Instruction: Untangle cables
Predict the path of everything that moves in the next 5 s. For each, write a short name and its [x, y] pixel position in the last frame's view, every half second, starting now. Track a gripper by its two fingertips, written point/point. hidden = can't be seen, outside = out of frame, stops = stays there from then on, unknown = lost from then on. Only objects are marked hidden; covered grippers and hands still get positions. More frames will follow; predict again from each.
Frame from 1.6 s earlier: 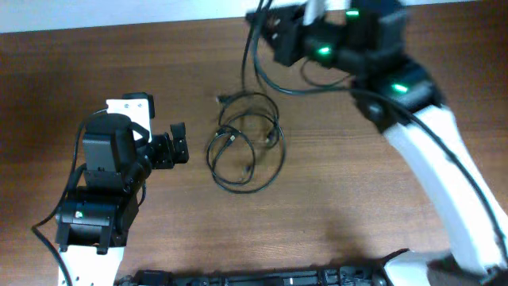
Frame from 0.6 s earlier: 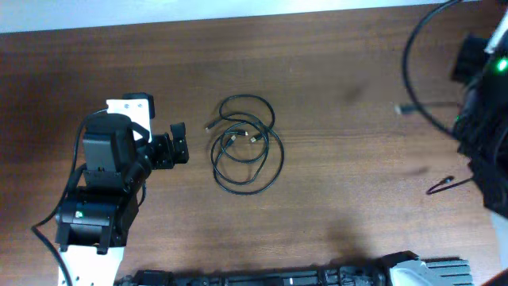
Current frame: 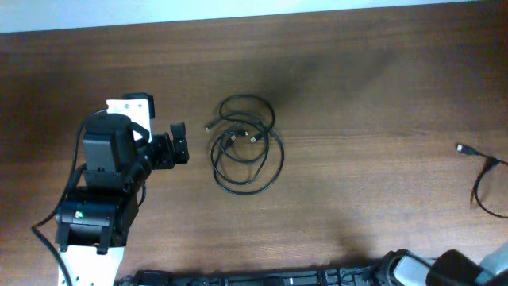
black cable: [489, 181] [488, 187] [488, 192] [487, 197] [487, 198] [487, 198] [487, 198] [487, 198] [487, 198] hidden hidden
black cable: [245, 130] [245, 130] [245, 130] [245, 130] [245, 130] [245, 130] [245, 130] [247, 130] [267, 109] [316, 100] [377, 107]
black cable: [247, 156] [247, 156] [247, 156] [247, 156] [247, 156] [247, 156] [247, 156] [247, 156] [258, 156] [265, 156] [264, 156]
robot's right gripper: outside outside outside outside [408, 87]/[440, 99] [305, 126]/[331, 121] [242, 141]/[269, 128] [256, 144]/[256, 144] [271, 87]/[271, 87] [301, 44]/[301, 44] [405, 17]/[405, 17]

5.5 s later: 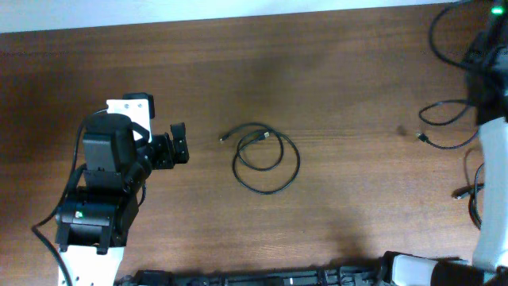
black cable: [452, 123] [465, 134] [460, 145] stops
black cable: [264, 156] [264, 156] [264, 156] [264, 156] [264, 156] [264, 156] [264, 156] [264, 156] [262, 159] [252, 168] [237, 179]
robot's right gripper: outside outside [477, 112]/[502, 138] [501, 90]/outside [447, 68]/[484, 78] [345, 86]/[376, 76] [294, 120]/[318, 110] [277, 135]/[299, 123] [269, 148]/[288, 135] [264, 155]/[278, 144] [251, 176]/[264, 174]

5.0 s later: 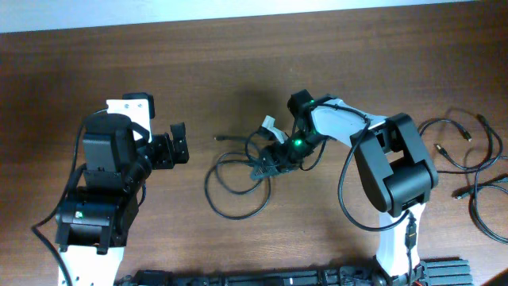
black cable: [237, 179] [229, 184] [239, 176] [316, 119] [394, 61] [446, 32] [444, 55] [433, 74] stops
robot's right gripper: [251, 176]/[264, 174] [240, 162]/[247, 161] [233, 179]/[233, 179] [271, 145]/[271, 145] [396, 4]/[396, 4] outside outside [455, 23]/[494, 36] [451, 45]/[494, 63] [406, 61]/[442, 79] [401, 61]/[437, 79]

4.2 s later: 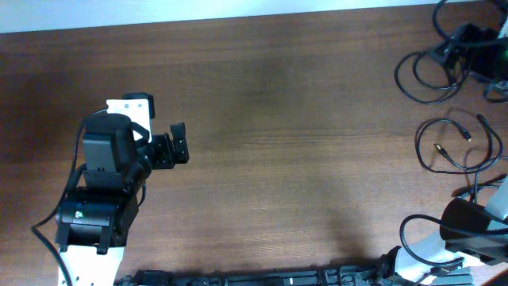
robot's right gripper: [430, 53]/[468, 73] [401, 61]/[437, 79] [401, 62]/[438, 79] [392, 81]/[433, 95] [409, 74]/[465, 76] [378, 84]/[428, 80] [367, 108]/[412, 103] [362, 138]/[406, 133] [356, 157]/[396, 152] [359, 155]/[400, 151] [359, 155]/[400, 151]

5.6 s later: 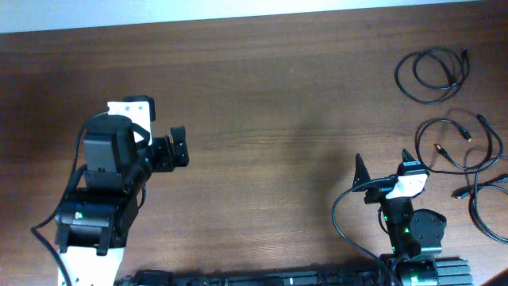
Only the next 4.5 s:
robot's left gripper: [137, 132]/[184, 130] [133, 156]/[178, 154] [141, 156]/[183, 155] [146, 169]/[186, 168] stops

